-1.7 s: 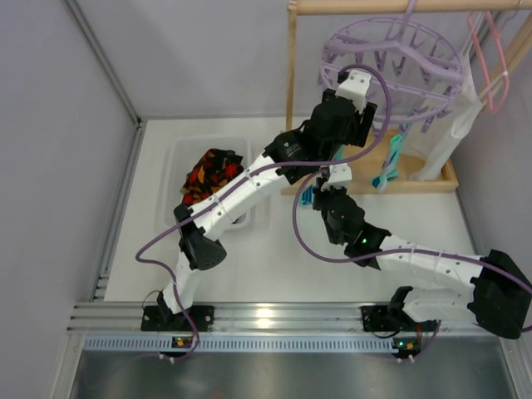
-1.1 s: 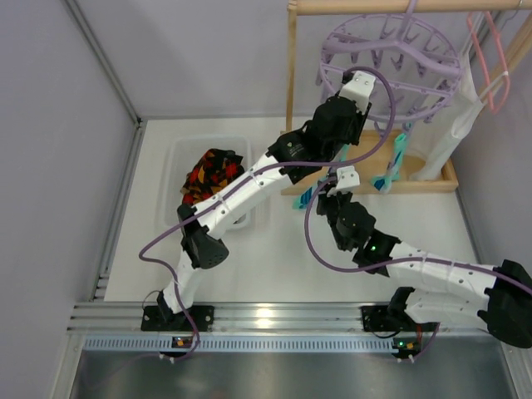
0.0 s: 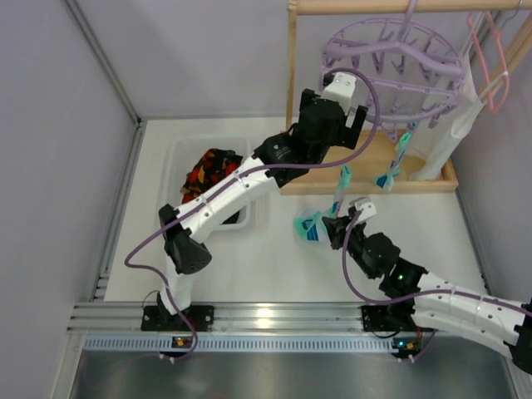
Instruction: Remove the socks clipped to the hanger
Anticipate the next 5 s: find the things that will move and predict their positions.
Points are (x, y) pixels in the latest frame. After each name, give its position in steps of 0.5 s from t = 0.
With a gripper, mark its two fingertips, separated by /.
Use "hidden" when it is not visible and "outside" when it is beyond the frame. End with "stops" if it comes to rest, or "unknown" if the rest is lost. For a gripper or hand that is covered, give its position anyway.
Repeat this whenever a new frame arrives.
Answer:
teal patterned sock: (324, 213) (278, 189) (222, 178) (207, 192) (204, 193) stops
teal patterned sock: (396, 160) (396, 160) (395, 160) (394, 161) (393, 161) (393, 161) (393, 161) (393, 161) (391, 160) (368, 165) (342, 180)
robot's left gripper: (318, 113)/(352, 124) (175, 148)/(211, 138) (128, 186)/(164, 174) (142, 209)/(176, 198) (144, 211)/(177, 200) (158, 209)/(191, 201) (179, 210)/(212, 207) (182, 211)/(214, 210) (192, 199)/(225, 199) (255, 122)/(288, 128) (342, 116)/(378, 132)
robot's right gripper: (324, 216)/(324, 216) (276, 196)/(277, 196) (203, 158)/(203, 157) (200, 190)/(202, 187) (195, 186)/(211, 176) (254, 178)/(280, 167) (365, 183)/(399, 187) (379, 184)/(401, 187) (387, 171)/(387, 171) (367, 168)/(368, 168) (333, 192)/(334, 192)

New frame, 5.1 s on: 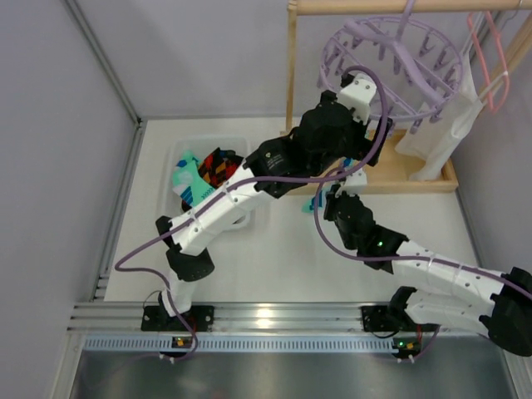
teal patterned sock: (202, 191) (202, 191) (202, 191) (202, 191) (202, 191) (202, 191) (202, 191) (202, 191) (200, 194) (197, 197) (194, 199)
teal patterned sock: (332, 181) (325, 182) (321, 185) (321, 189) (330, 208) (335, 220) (324, 212) (270, 174) (231, 175) (217, 180) (210, 183)
robot's left gripper: (346, 120)/(381, 137) (345, 114)/(376, 127) (351, 123)/(373, 134) (355, 121)/(374, 130) (358, 120)/(366, 123) (339, 131)/(365, 143) (239, 167)/(273, 170) (151, 185)/(186, 175) (134, 211)/(167, 196) (141, 216)/(173, 203) (142, 214)/(174, 200)
robot's right gripper: (327, 192)/(328, 192) (319, 192)/(320, 192) (318, 192)/(318, 192) (315, 193)/(316, 193) (315, 200)/(316, 200) (327, 217)/(328, 217) (320, 210)/(320, 210) (259, 167)/(259, 166) (208, 192)/(209, 190) (204, 198)/(212, 190) (200, 185)/(217, 169)

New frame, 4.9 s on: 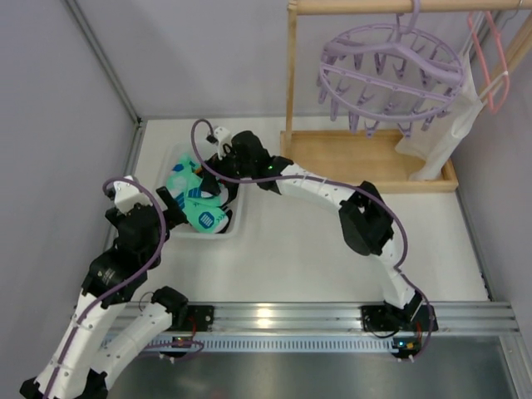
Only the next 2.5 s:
robot's left gripper: (143, 214)/(174, 201) (160, 208)/(191, 198) stops
robot's right gripper: (200, 189)/(216, 174) (255, 194)/(279, 177) (350, 194)/(386, 192) (383, 206)/(420, 207) (378, 207)/(416, 207) (376, 207)/(413, 207)

